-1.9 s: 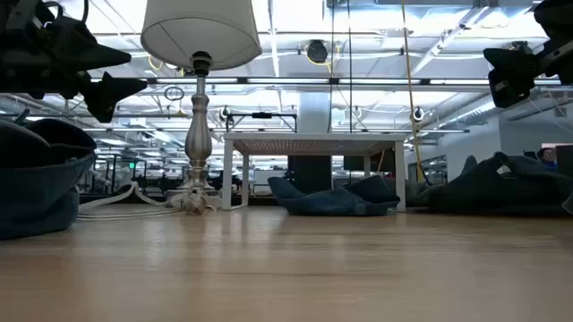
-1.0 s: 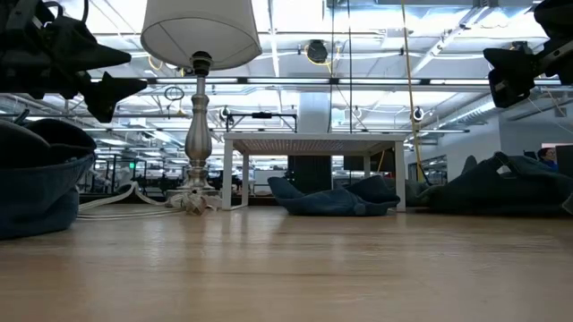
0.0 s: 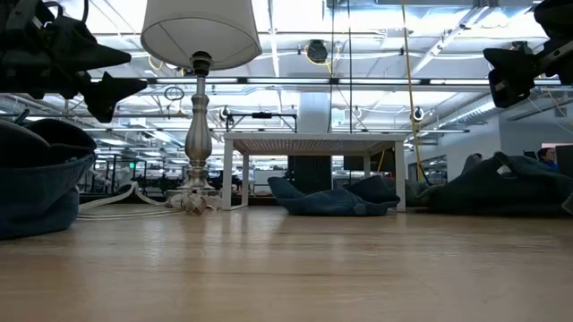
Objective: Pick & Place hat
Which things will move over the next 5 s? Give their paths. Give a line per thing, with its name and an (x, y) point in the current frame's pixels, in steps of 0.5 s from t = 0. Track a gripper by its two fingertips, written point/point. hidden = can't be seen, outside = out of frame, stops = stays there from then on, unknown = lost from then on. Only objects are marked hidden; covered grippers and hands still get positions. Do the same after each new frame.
robot's right gripper: (534, 36)/(486, 70) (531, 6)/(483, 46) (490, 34)/(463, 68) (470, 6)/(450, 36) outside outside outside outside outside outside outside

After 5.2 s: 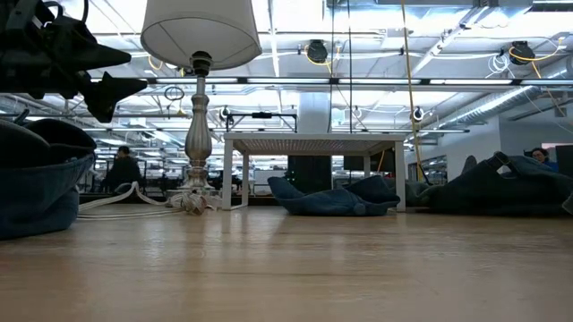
olive green cap: hidden hidden hidden hidden (492, 67) (423, 35) (344, 8) (288, 3) hidden hidden hidden
robot's left gripper: (145, 81)/(130, 54) (145, 81)/(130, 54) (145, 81)/(130, 54) (145, 81)/(130, 54) (145, 81)/(130, 54) (145, 81)/(130, 54) (145, 81)/(130, 54) (145, 81)/(130, 54) (145, 81)/(130, 54) (146, 79)/(130, 52) (144, 56)/(124, 24)

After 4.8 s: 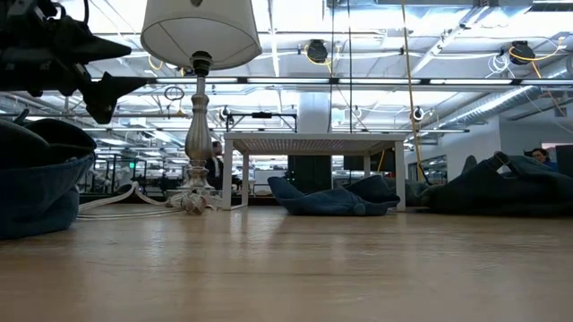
robot's left gripper: (145, 77)/(130, 47) (149, 19)/outside outside outside outside outside outside outside outside outside outside

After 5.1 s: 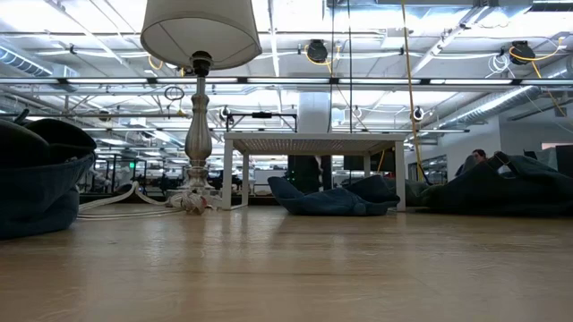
olive green cap: hidden hidden (302, 3) (400, 16) (340, 50) (334, 70) (341, 88) (339, 103) (327, 112) (318, 112) (313, 114)
robot's right gripper: outside outside outside outside (332, 5)/(332, 5) (342, 33)/(342, 33) (361, 40)/(361, 40) (335, 72)/(335, 72) (317, 94)/(317, 94) (302, 89)/(303, 90) (302, 79)/(317, 89)

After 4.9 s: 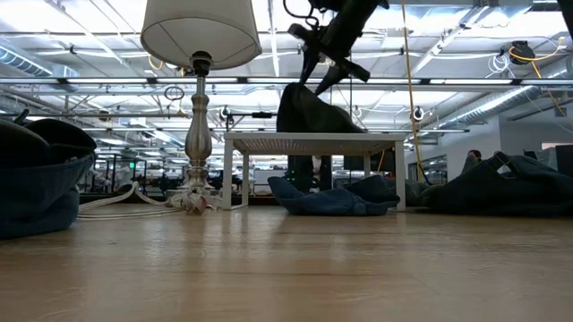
olive green cap: (313, 113) (311, 120) (311, 120) (311, 120) (311, 120) (315, 122) (326, 123) (335, 124) (340, 124) stops
robot's right gripper: (302, 86)/(315, 94) (335, 84)/(351, 93) (358, 102)/(370, 113) (364, 120)/(374, 134) (354, 122)/(362, 137) (353, 126)/(357, 134) (368, 121)/(369, 121) (379, 124)/(380, 125) (382, 123)/(392, 133) (382, 118)/(394, 130) (419, 119)/(433, 126)

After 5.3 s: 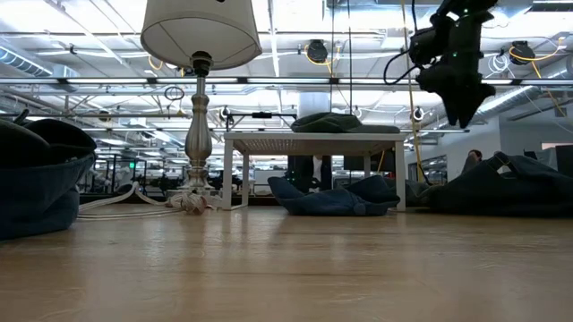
dark green cap: (457, 186) (457, 186) (457, 186) (458, 186) (462, 175) (478, 151) (481, 127) (460, 102) (419, 57) (378, 9) hidden
robot's right gripper: (454, 125)/(464, 128) (486, 127)/(477, 130) (505, 167)/(488, 164) (489, 180)/(472, 177) (491, 167)/(490, 166) (530, 122)/(529, 121) (514, 107)/(513, 107) (505, 99)/(505, 99) (429, 55)/(429, 56) outside outside

